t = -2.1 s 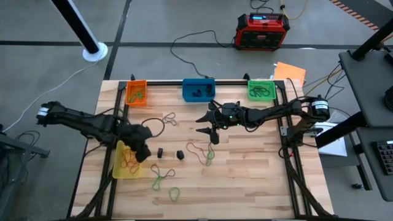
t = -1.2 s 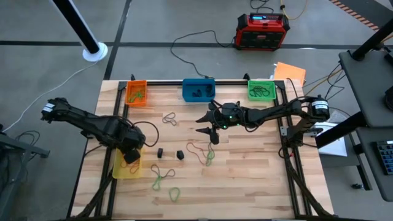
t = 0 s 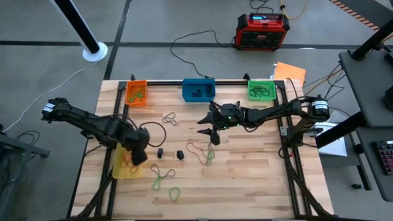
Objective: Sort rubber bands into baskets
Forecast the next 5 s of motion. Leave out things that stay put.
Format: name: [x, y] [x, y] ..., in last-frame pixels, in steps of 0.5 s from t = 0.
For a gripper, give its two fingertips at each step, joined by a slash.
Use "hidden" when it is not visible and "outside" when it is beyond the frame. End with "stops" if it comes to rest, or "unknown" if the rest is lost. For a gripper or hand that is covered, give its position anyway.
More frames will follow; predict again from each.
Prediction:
narrow black rubber band: [160, 153] hidden hidden hidden hidden hidden hidden [189, 115] [191, 113] stops
robot's left gripper: [140, 149]/[142, 154] [161, 146]/[164, 150] [160, 149]/[164, 153] [156, 150]/[160, 154] [158, 152]/[158, 152] [181, 142]/[181, 142] [190, 125]/[190, 125] [189, 113]/[189, 113] [190, 111]/[190, 111] stops
robot's right gripper: [197, 131]/[197, 124] [200, 131]/[200, 124] [202, 134]/[202, 127] [202, 134]/[202, 127] [202, 134]/[202, 127] [201, 136]/[200, 128] [197, 129]/[198, 121] [196, 118]/[199, 112] [194, 116]/[196, 111] [191, 116]/[193, 110] [191, 113]/[191, 112]

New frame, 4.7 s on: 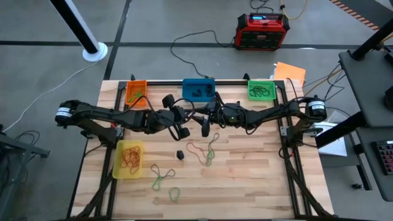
narrow black rubber band: [192, 112] [193, 113] hidden hidden hidden hidden [189, 94] stops
robot's left gripper: [191, 110]/[191, 110] [191, 110]/[191, 110] [182, 103]/[185, 109] [172, 107]/[175, 113] [171, 111]/[175, 117] [172, 117]/[175, 123] [175, 124]/[176, 131] [173, 118]/[173, 123] [168, 123]/[168, 127] [169, 122]/[169, 122] [172, 119]/[172, 119]
robot's right gripper: [190, 115]/[192, 110] [191, 113]/[191, 113] [196, 103]/[196, 103] [197, 86]/[197, 86] [194, 88]/[197, 85] [204, 97]/[207, 92] [218, 108]/[220, 103] stops

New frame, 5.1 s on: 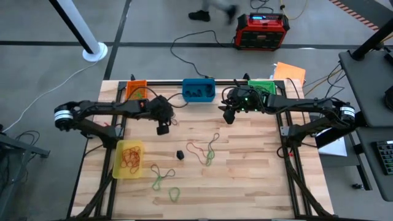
thin grey-brown rubber band: [170, 118] [170, 118] [172, 119] [177, 120] [186, 118] [195, 121] [196, 122] [196, 122] [214, 103] hidden [259, 92]
robot's left gripper: [171, 118]/[171, 118] [169, 120]/[169, 124] [170, 122]/[170, 122] [179, 117]/[179, 117] [187, 114]/[187, 114] [196, 114]/[196, 114] [197, 115]/[197, 115] [196, 114]/[196, 117] [188, 111]/[189, 119] stops
robot's right gripper: [219, 107]/[221, 102] [218, 107]/[221, 103] [218, 106]/[220, 102] [215, 111]/[216, 106] [212, 117]/[213, 110] [199, 122]/[201, 112] [191, 120]/[192, 114] [192, 118]/[192, 118] [228, 94]/[228, 94] [256, 83]/[256, 83] [259, 88]/[261, 87]

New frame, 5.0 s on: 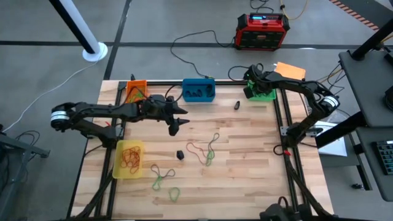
wide black rubber band: [180, 155] [180, 155] hidden hidden hidden hidden hidden hidden hidden [194, 140] [197, 125]
robot's left gripper: [188, 114]/[189, 121] [186, 118]/[188, 124] [184, 135]/[184, 143] [190, 140]/[190, 148] [194, 143]/[194, 151] [196, 145]/[195, 153] [184, 145]/[182, 153] [180, 151]/[178, 157] [181, 152]/[181, 153] [193, 139]/[193, 139] [197, 125]/[197, 125]
robot's right gripper: [259, 88]/[261, 87] [253, 87]/[258, 85] [231, 93]/[235, 89] [220, 108]/[223, 103] [218, 117]/[220, 111] [220, 120]/[222, 114] [220, 120]/[222, 114] [220, 120]/[222, 114] [219, 120]/[222, 114] [214, 125]/[215, 118] [204, 128]/[205, 121]

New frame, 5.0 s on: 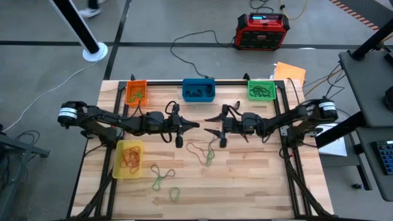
wide black rubber band: [197, 125] [197, 125] [197, 124] [197, 123] hidden hidden hidden hidden [204, 95] stops
robot's left gripper: [197, 125]/[197, 125] [197, 125]/[197, 125] [197, 125]/[197, 125] [193, 120]/[195, 126] [182, 121]/[185, 128] [174, 124]/[176, 131] [173, 132]/[175, 138] [161, 150]/[163, 156] [160, 174]/[159, 182] [160, 175]/[159, 183] [160, 174]/[159, 180]
robot's right gripper: [204, 128]/[205, 121] [194, 127]/[195, 120] [195, 125]/[195, 124] [196, 116]/[196, 116] [205, 91]/[205, 91] [200, 88]/[200, 88] [199, 88]/[201, 86] [200, 91]/[202, 87] [210, 107]/[211, 102] [218, 115]/[219, 111] [217, 116]/[218, 111]

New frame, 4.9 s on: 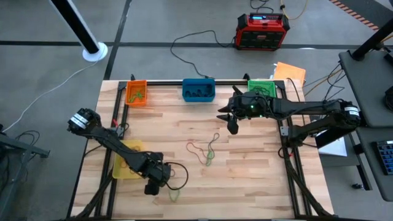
robot's left gripper: [160, 174]/[159, 181] [160, 176]/[160, 179] [160, 177]/[159, 179] [161, 174]/[161, 174] [164, 164]/[164, 168] [162, 174]/[161, 179] [163, 176]/[163, 176] [164, 152]/[164, 152] [149, 103]/[149, 103] [137, 94]/[137, 94] [136, 92]/[138, 93]

